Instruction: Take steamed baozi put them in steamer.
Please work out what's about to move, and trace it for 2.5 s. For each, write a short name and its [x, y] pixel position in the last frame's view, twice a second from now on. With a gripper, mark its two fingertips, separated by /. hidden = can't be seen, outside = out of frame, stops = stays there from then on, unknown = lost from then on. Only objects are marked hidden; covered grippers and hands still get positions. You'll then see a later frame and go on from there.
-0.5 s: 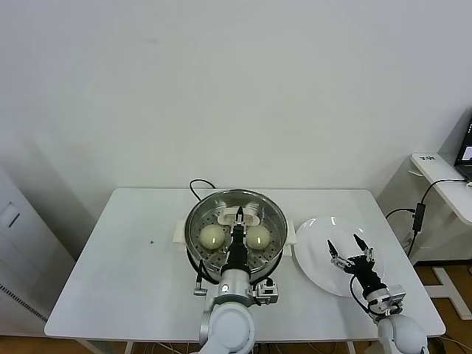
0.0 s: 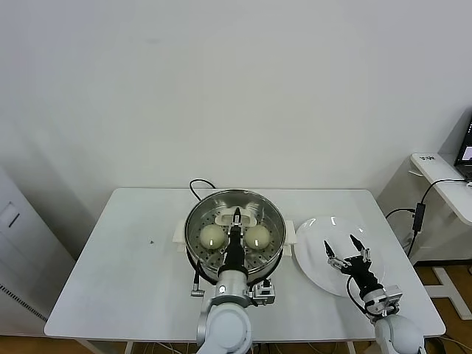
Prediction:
robot's left gripper: [236, 209]/[236, 210] [234, 211]/[234, 213] [232, 209]/[236, 223] [207, 187]/[234, 209] [142, 181]/[173, 189] [121, 205]/[150, 207]
robot's right gripper: [354, 237]/[329, 241] [355, 236]/[330, 240] [354, 233]/[329, 238] [355, 229]/[330, 233] [359, 225]/[334, 227] [360, 222]/[334, 222]

